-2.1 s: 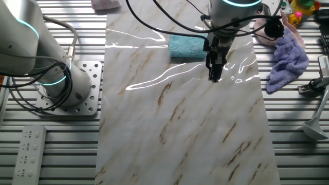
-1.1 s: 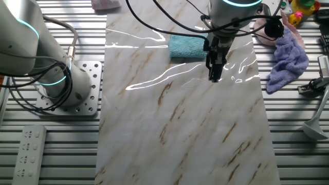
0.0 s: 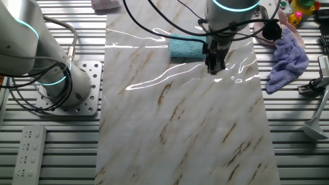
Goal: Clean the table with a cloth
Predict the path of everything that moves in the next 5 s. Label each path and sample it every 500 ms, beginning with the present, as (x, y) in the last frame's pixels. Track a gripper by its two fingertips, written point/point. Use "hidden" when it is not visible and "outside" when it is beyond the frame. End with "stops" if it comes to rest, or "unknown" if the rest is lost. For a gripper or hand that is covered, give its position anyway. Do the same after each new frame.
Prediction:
gripper: (210, 62)/(211, 71) (210, 66)/(210, 66) (209, 66)/(209, 66) (203, 67)/(203, 67) (202, 67)/(202, 67) (212, 83)/(212, 83) (218, 90)/(218, 90) (218, 90)/(218, 90) (217, 89)/(217, 89) (202, 74)/(202, 74) (199, 70)/(199, 70)

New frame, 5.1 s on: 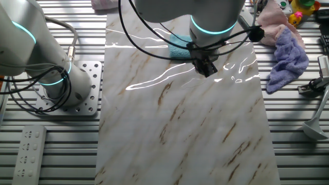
gripper: (199, 70)/(199, 70) (198, 67)/(198, 67) (191, 56)/(193, 58) (190, 54)/(193, 59) (189, 50)/(193, 58) (188, 42)/(192, 55) (188, 42)/(191, 55) (188, 44)/(191, 57) (188, 45)/(191, 57) (189, 48)/(190, 54) (190, 52)/(190, 53)

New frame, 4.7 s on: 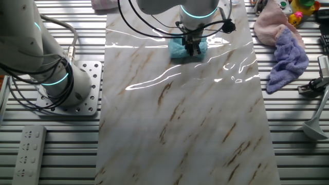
teal folded cloth: (188, 47) (188, 51) (188, 56) (188, 58) (188, 59) (188, 62) (188, 70) (188, 71) (188, 73) (188, 75) (188, 76)
gripper: (189, 49)/(190, 53) (191, 53)/(191, 53) (192, 58)/(192, 58) (191, 61)/(192, 62) (191, 61)/(192, 62) (191, 62)/(192, 62) (193, 71)/(193, 72) (193, 75)/(194, 75) stops

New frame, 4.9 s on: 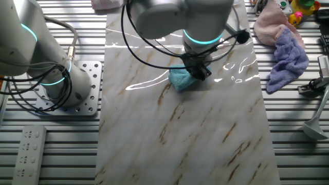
teal folded cloth: (188, 76) (187, 75) (190, 81) (192, 83) (193, 87) (191, 93) (191, 98) (191, 98) (191, 99) (191, 102) (190, 104)
gripper: (193, 75)/(194, 76) (193, 75)/(194, 76) (197, 81)/(198, 81) (201, 84)/(202, 85) (201, 84)/(202, 85) (201, 87)/(202, 88) (200, 97)/(200, 98) (200, 97)/(201, 98) (199, 104)/(200, 104) stops

